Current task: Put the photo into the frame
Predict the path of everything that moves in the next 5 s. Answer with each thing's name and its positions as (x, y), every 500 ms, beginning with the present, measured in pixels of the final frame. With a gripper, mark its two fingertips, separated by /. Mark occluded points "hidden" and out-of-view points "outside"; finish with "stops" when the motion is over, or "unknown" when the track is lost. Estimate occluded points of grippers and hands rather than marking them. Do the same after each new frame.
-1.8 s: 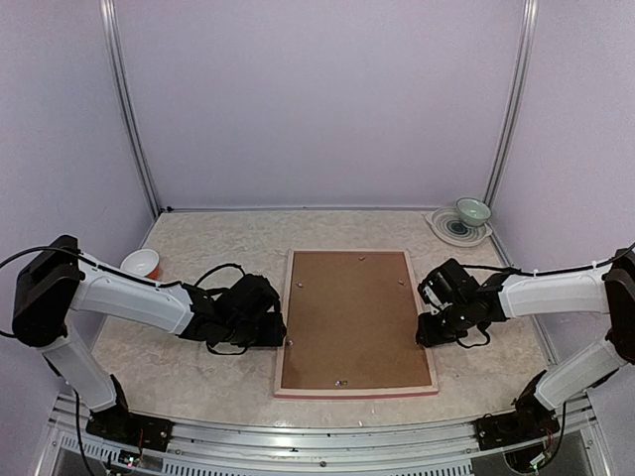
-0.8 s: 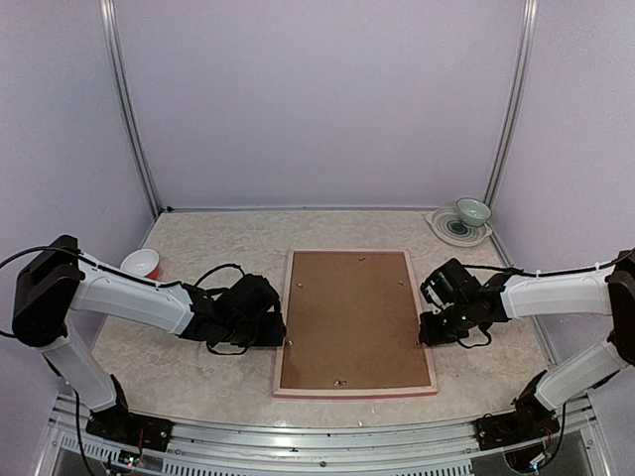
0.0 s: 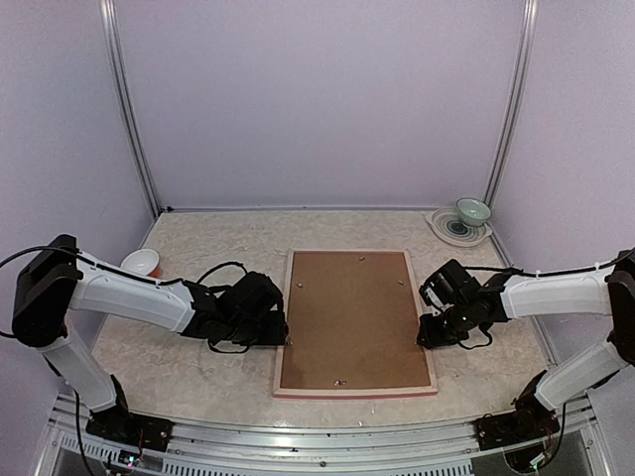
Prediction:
robot's left gripper: (265, 331)/(287, 331) (267, 340)/(288, 342) (270, 343)/(287, 345) (275, 342)/(286, 343) (266, 339)/(286, 341) (246, 295)/(274, 293) (265, 265)/(298, 260) (271, 273)/(302, 267) (275, 284)/(304, 279) stops
robot's right gripper: (419, 341)/(428, 339) (419, 341)/(428, 340) (419, 341)/(428, 339) (419, 341)/(428, 339) (414, 340)/(433, 336) (400, 312)/(435, 306) (412, 293)/(447, 290) (415, 293)/(449, 290) stops

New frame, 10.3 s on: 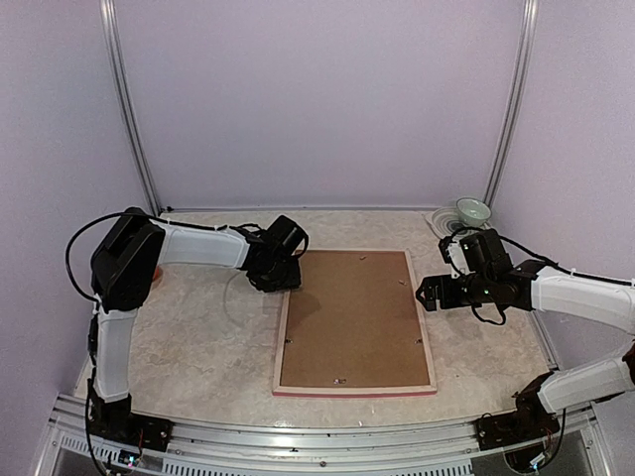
robot's left gripper: (279, 285)/(293, 282) (280, 283)/(294, 282) (280, 284)/(293, 282) (280, 285)/(294, 284) (281, 286)/(295, 285) (283, 285)/(292, 284) (273, 284)/(289, 282) (260, 292)/(284, 290) (268, 299)/(288, 299) stops
robot's right gripper: (417, 294)/(451, 290) (417, 294)/(451, 290) (417, 294)/(451, 290) (417, 295)/(451, 291) (417, 295)/(451, 291) (417, 295)/(451, 291) (416, 296)/(450, 292) (401, 286)/(435, 283) (400, 282)/(429, 280) (404, 277)/(425, 276) (399, 281)/(418, 281)

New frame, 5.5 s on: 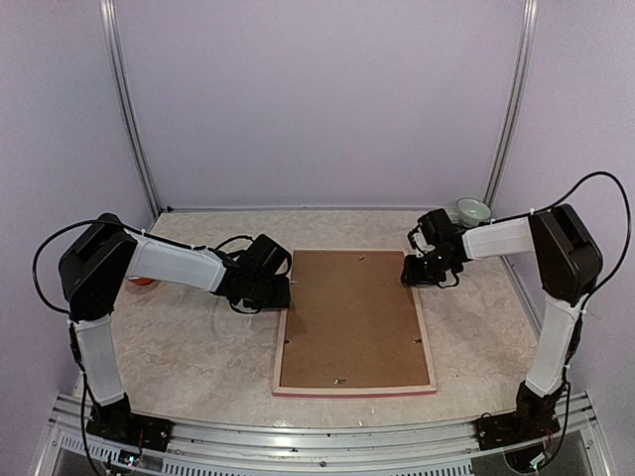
robot's left gripper: (271, 299)/(288, 298) (270, 301)/(287, 300) (268, 300)/(286, 299) (268, 290)/(292, 290) (312, 287)/(331, 290) (320, 305)/(336, 309) (321, 306)/(336, 308) (313, 302)/(332, 304) (279, 289)/(313, 291) (255, 315)/(293, 316) (261, 310)/(297, 307)
robot's right gripper: (403, 280)/(414, 280) (405, 278)/(411, 278) (401, 278)/(417, 278) (401, 276)/(420, 275) (403, 277)/(424, 275) (404, 276)/(425, 273) (405, 282)/(425, 278) (402, 281)/(424, 277) (404, 282)/(432, 276) (408, 310)/(436, 306) (403, 328)/(431, 326)

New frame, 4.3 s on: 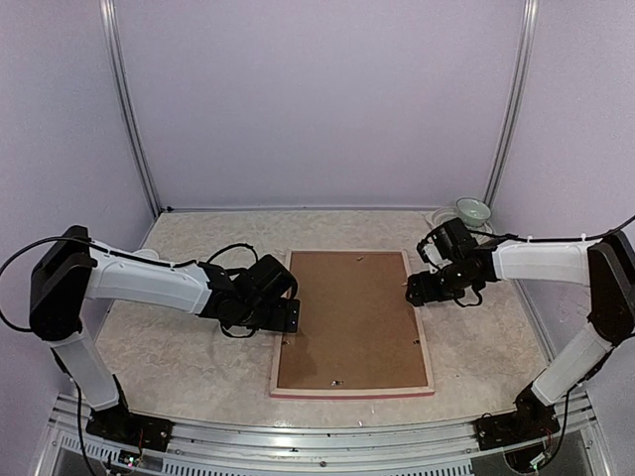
wooden picture frame with brown backing: (349, 321) (349, 321) (349, 321) (338, 318) (326, 314) stops
robot's left gripper: (255, 313)/(295, 317) (258, 311)/(296, 309) (268, 307)/(303, 302) (280, 287)/(314, 282) (280, 262)/(312, 255) (245, 260)/(281, 246) (219, 333)/(257, 318) (222, 350)/(259, 336) (231, 346)/(266, 331) (228, 334)/(264, 322) (233, 316)/(268, 306)
robot's right gripper: (407, 298)/(435, 293) (407, 321)/(435, 318) (397, 336)/(423, 334) (385, 349)/(411, 346) (349, 367)/(376, 358) (389, 281)/(421, 278) (399, 264)/(429, 268) (389, 266)/(416, 271) (386, 270)/(410, 275) (394, 289)/(419, 294) (402, 310)/(429, 313)

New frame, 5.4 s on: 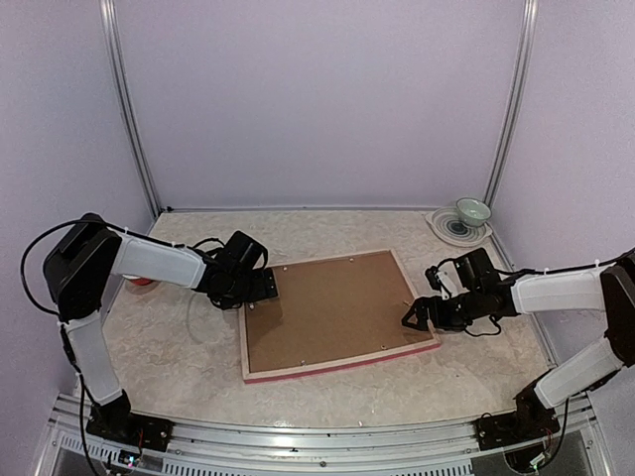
robot's left gripper: (240, 298)/(274, 289) (236, 292)/(269, 281) (233, 295)/(261, 286) (236, 301)/(256, 295) stops
robot's right gripper: (402, 322)/(430, 323) (405, 317)/(433, 319) (409, 310)/(437, 314) stops

